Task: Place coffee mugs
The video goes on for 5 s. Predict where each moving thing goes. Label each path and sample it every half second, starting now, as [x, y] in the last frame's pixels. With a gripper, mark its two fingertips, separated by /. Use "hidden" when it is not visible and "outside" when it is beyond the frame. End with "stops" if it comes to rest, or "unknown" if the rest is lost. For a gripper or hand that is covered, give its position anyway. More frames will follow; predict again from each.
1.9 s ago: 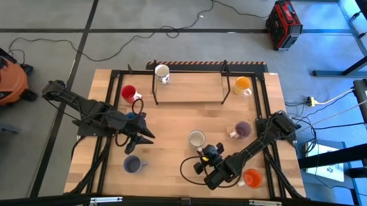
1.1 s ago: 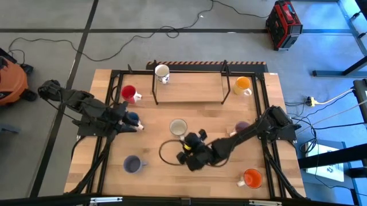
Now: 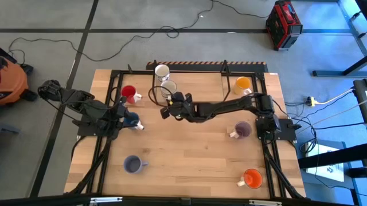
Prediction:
robot's left gripper: [138, 121]/[137, 126] [139, 120]/[138, 125] [139, 120]/[138, 125] [139, 120]/[138, 125] [139, 120]/[138, 125] [139, 120]/[138, 125] [144, 125]/[143, 130] [161, 127]/[161, 132] [166, 125]/[167, 129] [167, 122]/[168, 126] [167, 121]/[168, 125]
robot's right gripper: [167, 99]/[169, 98] [164, 99]/[165, 98] [163, 98]/[164, 97] [162, 98]/[163, 97] [160, 99]/[165, 96] [168, 105]/[173, 101] [192, 127]/[196, 121] [220, 149]/[223, 143] [238, 135]/[243, 130] [233, 131]/[238, 128] [232, 131]/[234, 130]

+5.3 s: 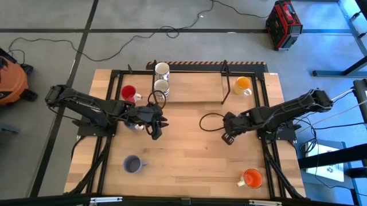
purple mug: hidden [214, 127] [211, 128] [207, 130] [203, 131] [203, 131] [203, 131] [203, 131] [201, 131] [195, 121] [187, 87]
robot's left gripper: [167, 121]/[169, 125] [167, 121]/[169, 125] [168, 121]/[169, 125] [168, 121]/[169, 125] [168, 121]/[169, 125] [168, 121]/[169, 125] [168, 121]/[169, 125] [168, 118]/[170, 121] [168, 118]/[170, 122] [156, 117]/[156, 121] [147, 108]/[147, 113]
robot's right gripper: [226, 132]/[227, 132] [212, 134]/[212, 134] [204, 139]/[204, 139] [204, 140]/[204, 137] [213, 142]/[214, 136] [212, 148]/[217, 141] [208, 144]/[213, 138] [206, 143]/[210, 138] [206, 141]/[207, 141] [198, 132]/[198, 131] [189, 97]/[190, 96]

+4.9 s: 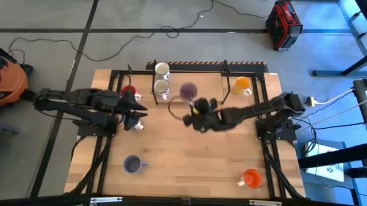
purple mug: [188, 93] [184, 71] [181, 70] [178, 72] stops
robot's left gripper: [147, 110]/[147, 114] [146, 106]/[146, 111] [145, 105]/[146, 110] [145, 105]/[146, 110] [145, 105]/[146, 109] [145, 105]/[146, 109] [145, 104]/[146, 109] [145, 103]/[146, 108] [146, 103]/[146, 108] [148, 105]/[148, 110] [154, 126]/[153, 133]
robot's right gripper: [190, 104]/[191, 103] [184, 79]/[186, 79] [180, 79]/[181, 79] [178, 82]/[179, 82] [178, 81]/[179, 80] [177, 82]/[178, 82] [175, 83]/[180, 82] [173, 83]/[179, 81] [173, 83]/[178, 81] [165, 125]/[167, 119] [178, 159]/[180, 152]

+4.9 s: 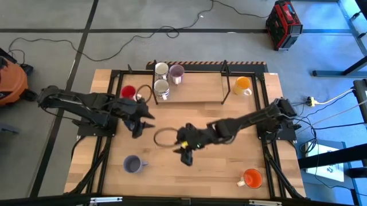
gray-blue mug: [134, 164] [134, 164] [134, 164] [135, 166] [146, 165] [164, 160] [173, 160] stops
robot's left gripper: [155, 119]/[154, 126] [136, 148]/[135, 155] [134, 152]/[133, 159] [136, 157]/[136, 160] [146, 159]/[146, 160] [165, 150]/[164, 151] [175, 153]/[175, 154] [176, 153]/[176, 155] [178, 151]/[176, 155] [169, 153]/[167, 158] [149, 151]/[148, 156]
robot's right gripper: [174, 152]/[176, 146] [190, 170]/[190, 162] [193, 172]/[195, 164] [191, 173]/[192, 165] [192, 174]/[193, 167] [192, 172]/[194, 165] [201, 175]/[203, 167] [204, 175]/[206, 168] [204, 175]/[206, 167] [196, 173]/[198, 166] [184, 166]/[186, 159]

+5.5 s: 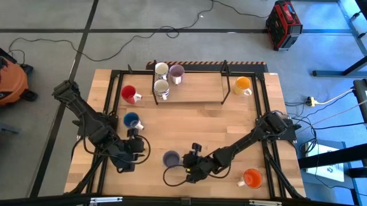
gray-blue mug: [172, 159] [172, 159] [174, 151] [177, 117] [178, 104] [178, 97] [179, 90] [178, 89] stops
robot's left gripper: [145, 151]/[144, 156] [146, 149]/[146, 154] [142, 146]/[141, 151] [135, 128]/[134, 133] [131, 121]/[130, 126] [132, 116]/[131, 121] stops
robot's right gripper: [181, 165]/[183, 158] [182, 162]/[182, 161] [182, 155]/[183, 154] [182, 124]/[182, 123] [185, 104]/[185, 103] [182, 100]/[183, 100] [181, 98]/[182, 98] [181, 98]/[182, 98] [178, 98]/[181, 97] [178, 99]/[184, 96] [184, 101]/[190, 97]

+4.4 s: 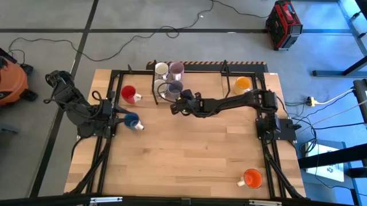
robot's left gripper: [132, 114]/[132, 120] [132, 114]/[132, 119] [134, 115]/[134, 120] [143, 106]/[144, 111] [149, 97]/[151, 102] [152, 97]/[153, 101] [151, 93]/[153, 98] stops
robot's right gripper: [176, 99]/[182, 97] [182, 100]/[188, 96] [205, 106]/[211, 101] [236, 101]/[243, 98] [247, 98]/[254, 96] [249, 95]/[255, 91] [244, 91]/[250, 88] [245, 93]/[251, 90] [244, 95]/[250, 91] [246, 94]/[247, 93] [247, 94]/[248, 94]

